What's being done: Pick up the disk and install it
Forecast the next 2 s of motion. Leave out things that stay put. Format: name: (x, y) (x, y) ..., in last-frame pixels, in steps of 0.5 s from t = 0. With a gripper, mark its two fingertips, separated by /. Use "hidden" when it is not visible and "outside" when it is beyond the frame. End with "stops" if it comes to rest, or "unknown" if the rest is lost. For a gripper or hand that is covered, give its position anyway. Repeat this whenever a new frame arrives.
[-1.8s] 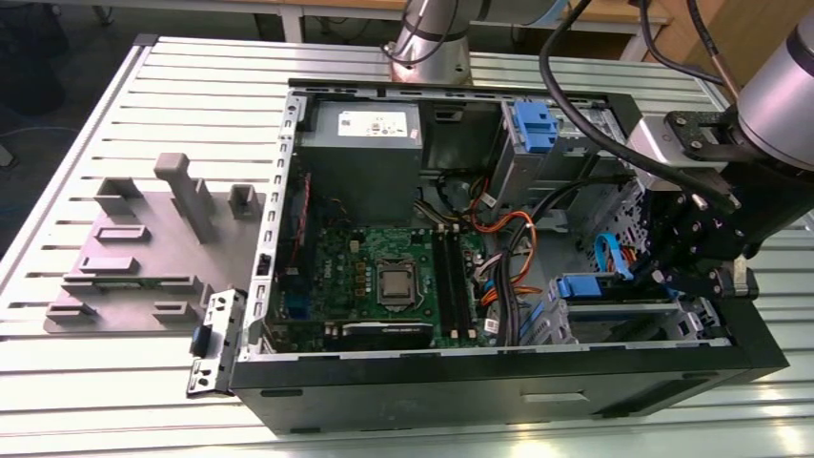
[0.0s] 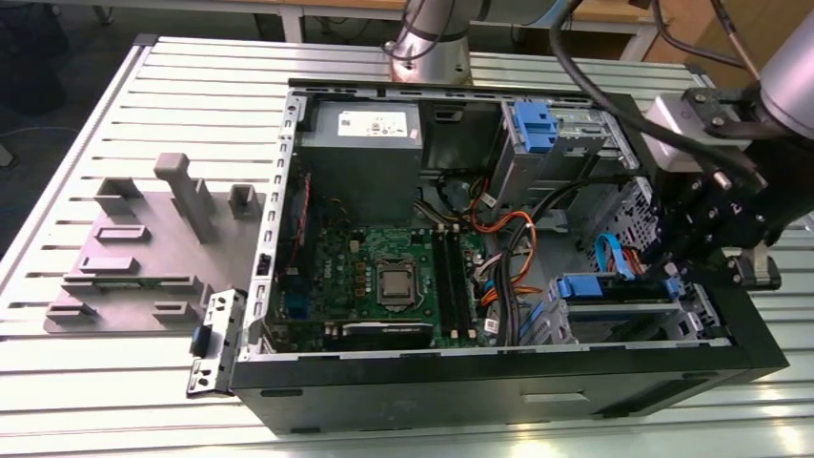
black robot gripper: (640, 271)/(644, 277) (647, 265)/(651, 271) (650, 262)/(654, 268) stops

